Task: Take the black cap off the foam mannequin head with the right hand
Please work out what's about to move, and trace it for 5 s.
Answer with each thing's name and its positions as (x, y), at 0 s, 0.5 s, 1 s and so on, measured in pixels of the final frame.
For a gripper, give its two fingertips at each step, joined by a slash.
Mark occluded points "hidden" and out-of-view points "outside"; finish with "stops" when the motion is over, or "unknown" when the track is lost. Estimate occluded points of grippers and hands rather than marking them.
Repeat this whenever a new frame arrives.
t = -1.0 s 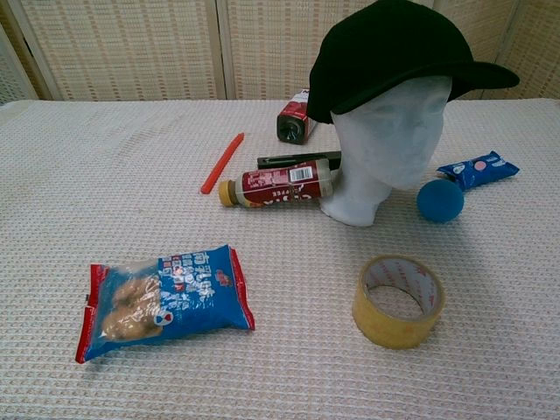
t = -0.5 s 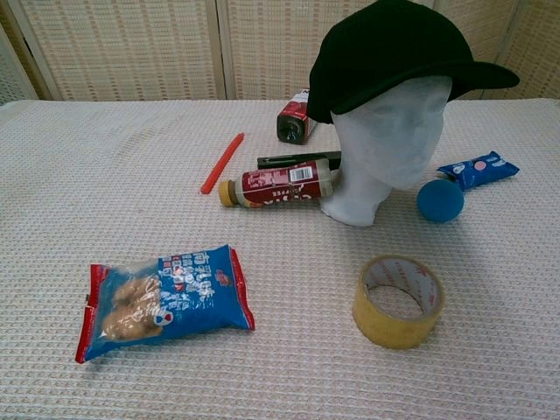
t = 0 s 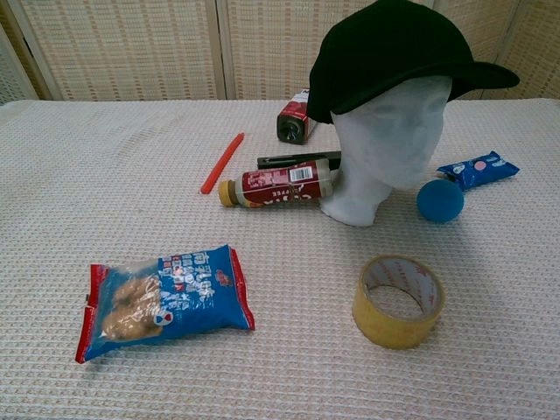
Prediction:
black baseball cap: (398, 54) (398, 54) (398, 54) (395, 49) (397, 31) (415, 4) (496, 34) (504, 100) (493, 148) (497, 171) (499, 172)
right gripper: outside outside (469, 101)/(457, 58) (440, 84)/(446, 56) (437, 51)/(444, 38) (420, 13)/(426, 3) outside outside (516, 175)/(525, 142) outside outside

